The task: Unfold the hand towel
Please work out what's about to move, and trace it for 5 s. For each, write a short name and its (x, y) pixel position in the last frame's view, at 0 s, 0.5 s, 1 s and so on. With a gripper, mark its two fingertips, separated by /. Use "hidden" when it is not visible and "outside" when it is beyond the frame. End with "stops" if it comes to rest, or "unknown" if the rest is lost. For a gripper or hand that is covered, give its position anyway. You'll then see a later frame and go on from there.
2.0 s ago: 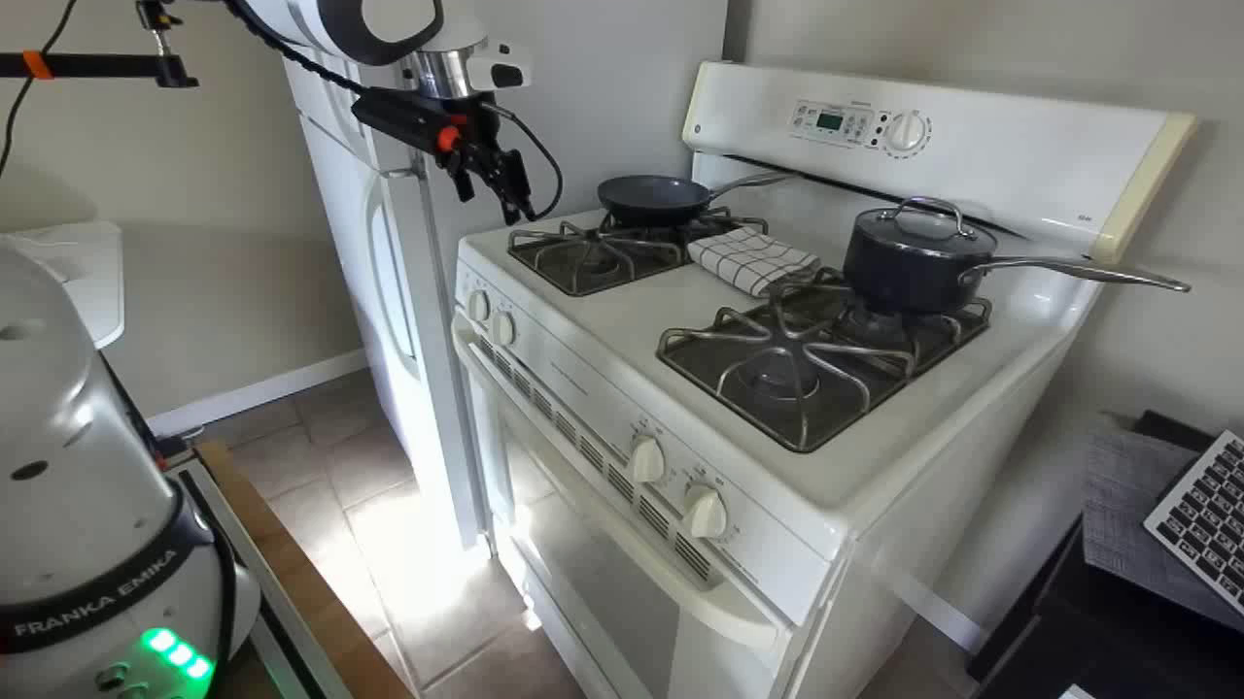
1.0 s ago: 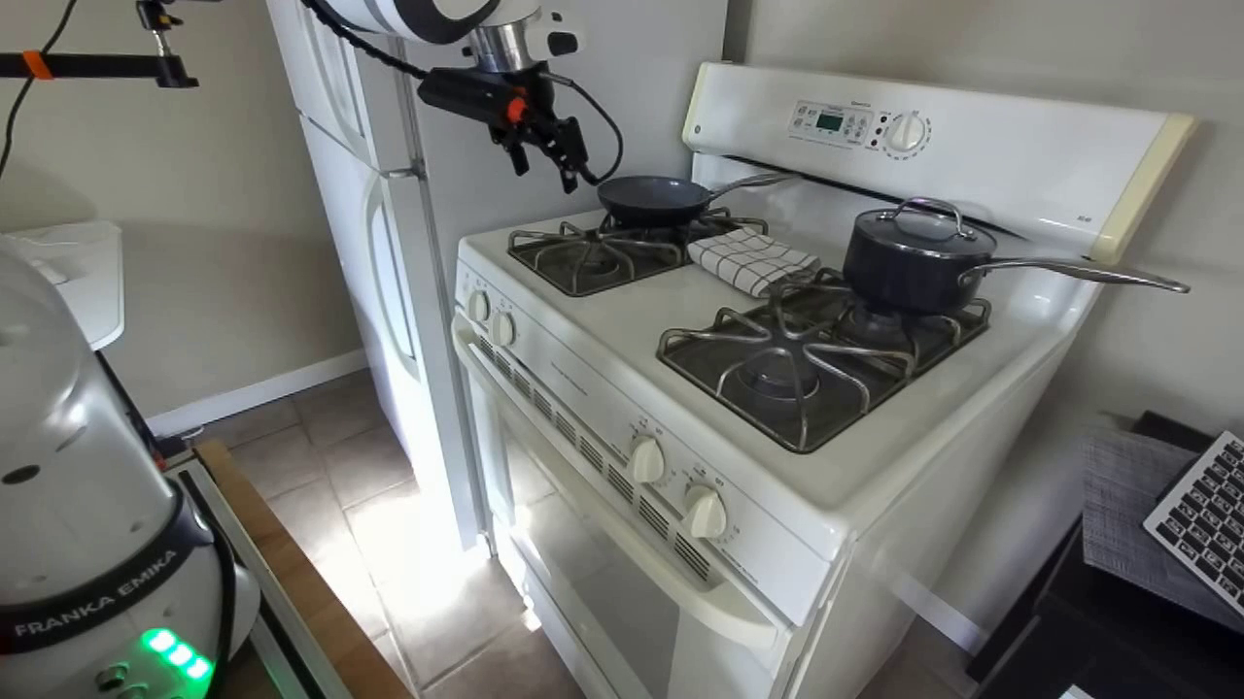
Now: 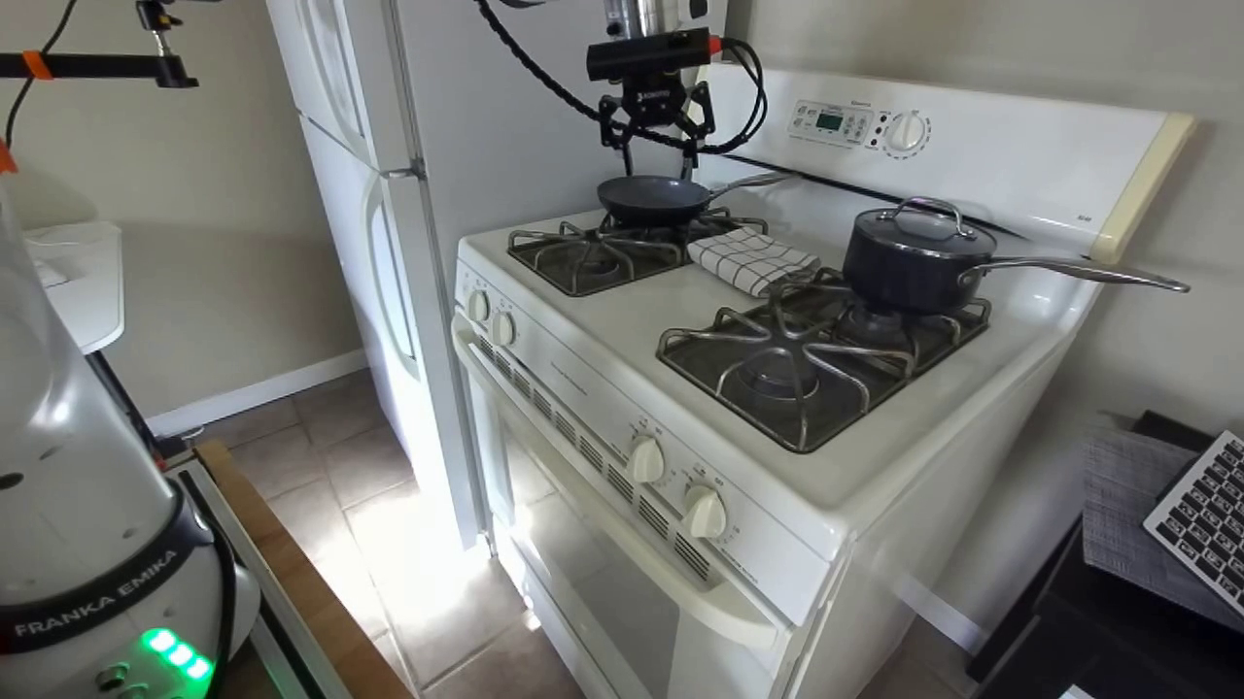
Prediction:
gripper: (694, 167)/(634, 175) (696, 167)/(636, 175) (736, 172)/(677, 179) (752, 189)/(698, 193) (777, 198)/(726, 206) (782, 216)/(731, 220) (784, 234)/(737, 235) (773, 245)/(751, 245) (773, 240)/(755, 241) (787, 235)/(741, 238) (780, 246)/(746, 247)

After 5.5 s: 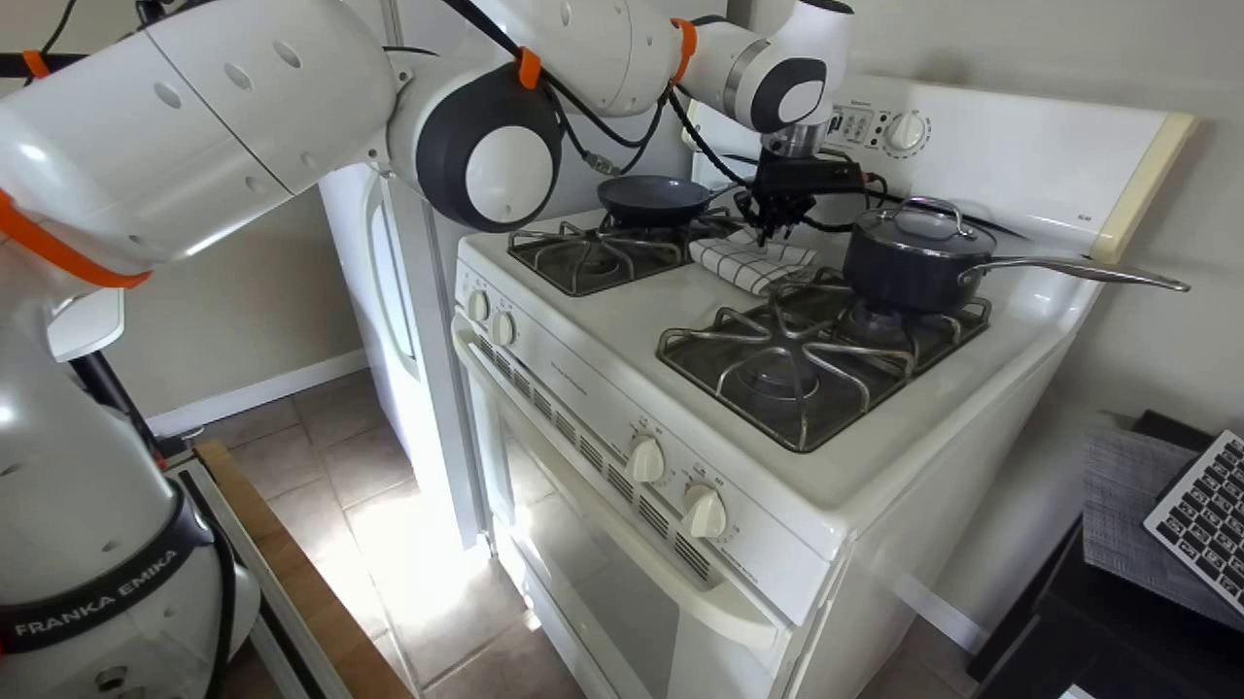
white checkered hand towel: (752, 262) (755, 258) (752, 253) (742, 245) (739, 245) (735, 256) (717, 276) stops
gripper: (767, 247)/(762, 247) (777, 232)/(774, 232) (772, 232)/(769, 232) (741, 217)/(738, 216) (739, 218)/(735, 218) (727, 218)/(724, 218) (700, 228)/(689, 225) (700, 227)/(653, 213) (724, 216)/(667, 210) (746, 220)/(692, 221) (753, 216)/(699, 219)

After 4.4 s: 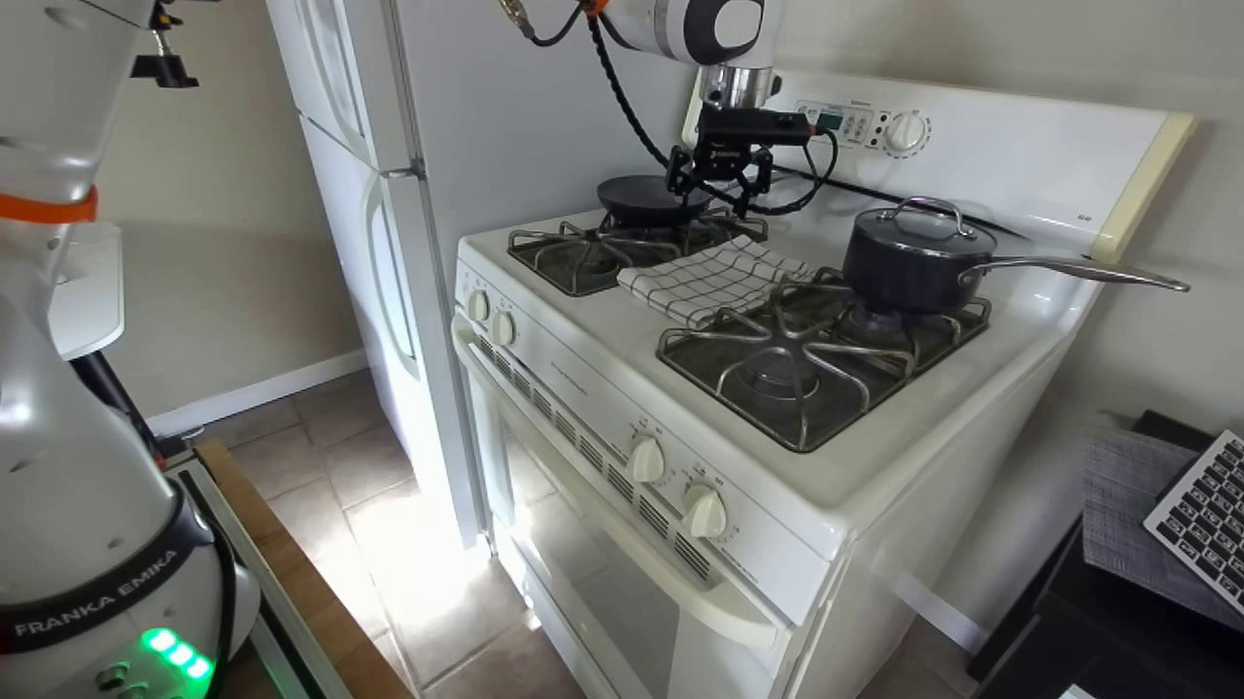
gripper: (740, 220)/(686, 221) (751, 218)/(697, 220) (762, 227)/(710, 230) (768, 234)/(719, 237) (757, 239)/(719, 241) (747, 244)/(730, 245) (757, 235)/(716, 238) (745, 242)/(727, 243) stops

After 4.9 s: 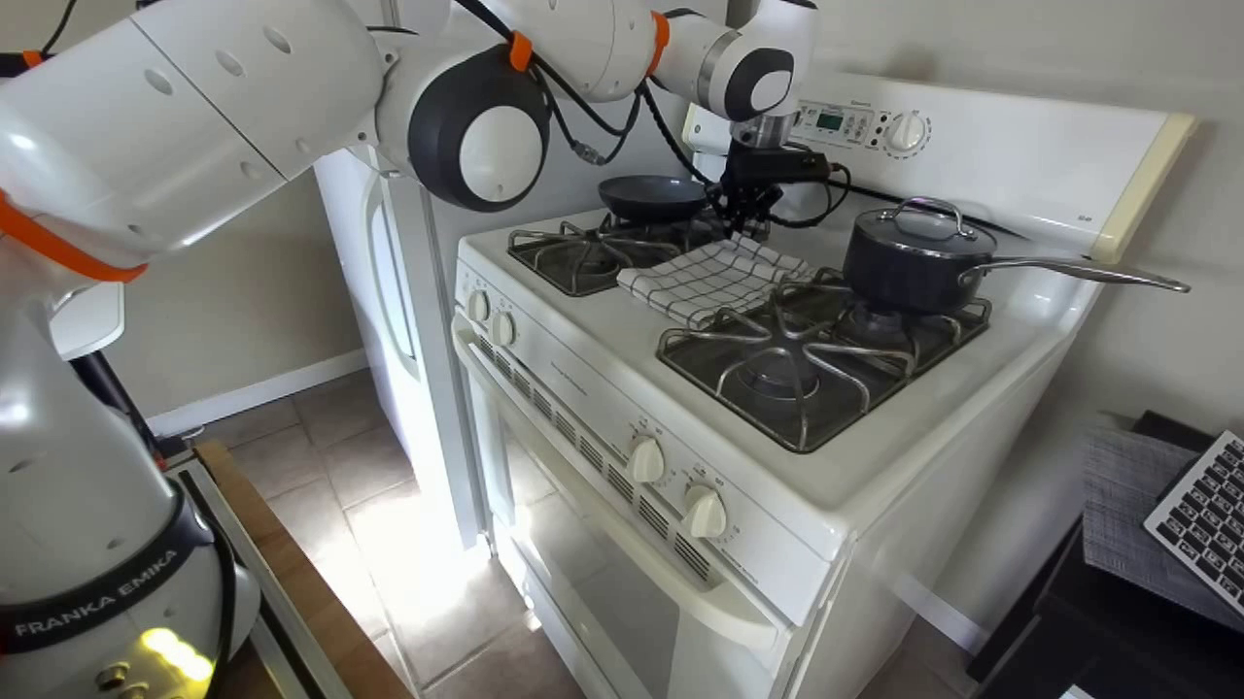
gripper: (737, 239)/(731, 239) (737, 240)/(730, 240) (762, 233)/(736, 235) (764, 237)/(741, 239) (763, 247)/(732, 249) (749, 248)/(747, 249) (748, 236)/(746, 236) (740, 226)/(738, 226) (728, 219)/(726, 218) (704, 211)/(702, 210) (703, 210)/(701, 210)

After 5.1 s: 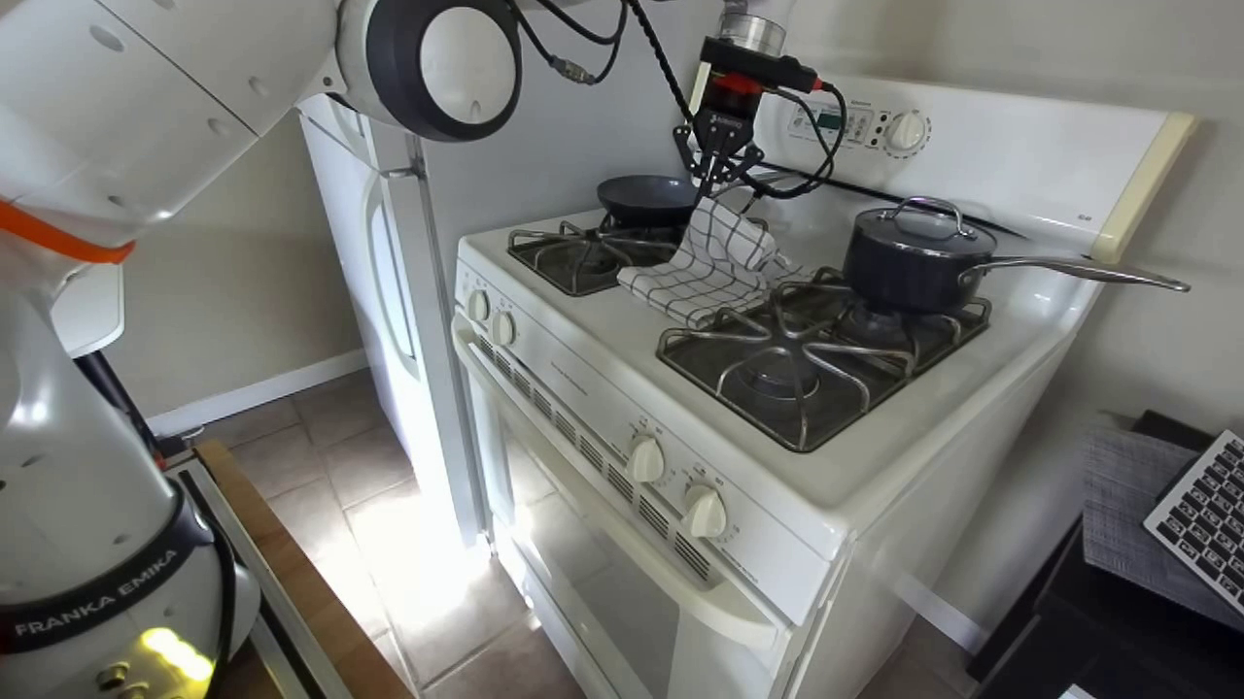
white checkered hand towel: (709, 268) (708, 259) (706, 265) (704, 272) (704, 276) (701, 277) (688, 282) (668, 293) (654, 300) (636, 316) (626, 328)
gripper: (702, 211)/(700, 210) (694, 185)/(692, 185) (677, 185)/(675, 184) (649, 217)/(647, 216) (642, 232)/(641, 231) (640, 238)/(638, 237) (599, 242)/(597, 241) (552, 279)/(550, 278) (528, 279)/(526, 279) (517, 287)/(497, 280) (545, 263)/(489, 246)

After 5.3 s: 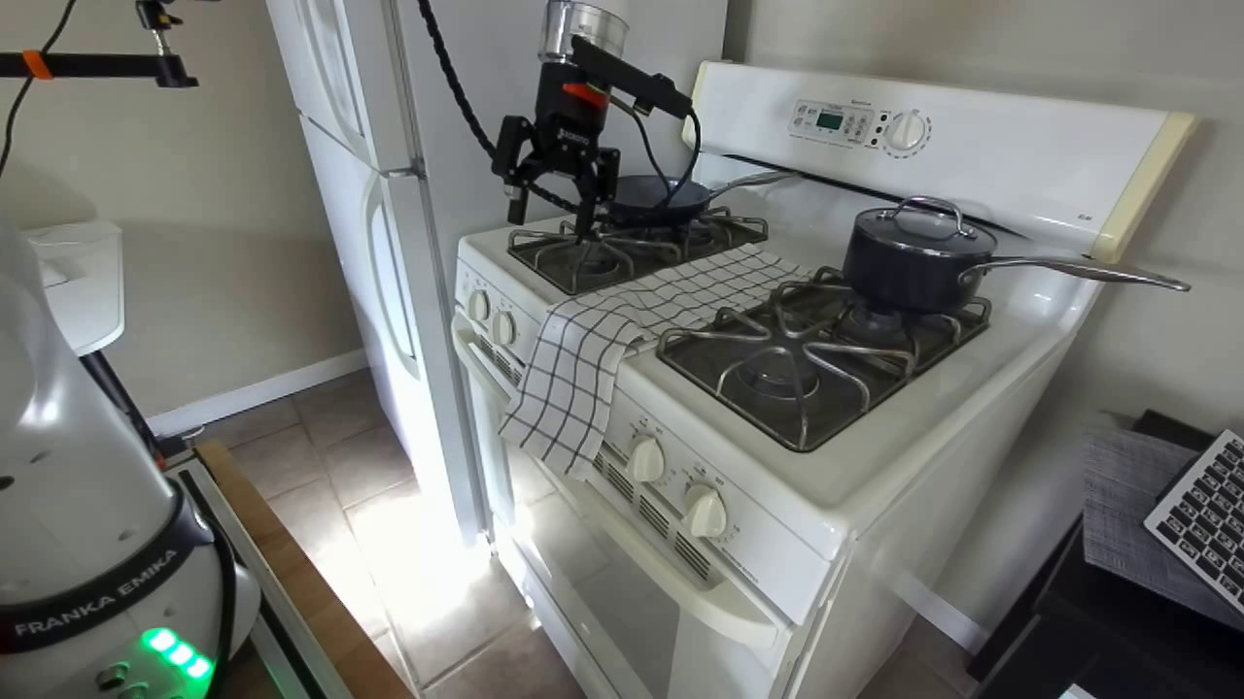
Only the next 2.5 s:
gripper: (580, 237)/(519, 227) (624, 200)/(568, 204) (655, 174)/(597, 178) (701, 152)/(643, 161) (725, 147)/(670, 160) unknown

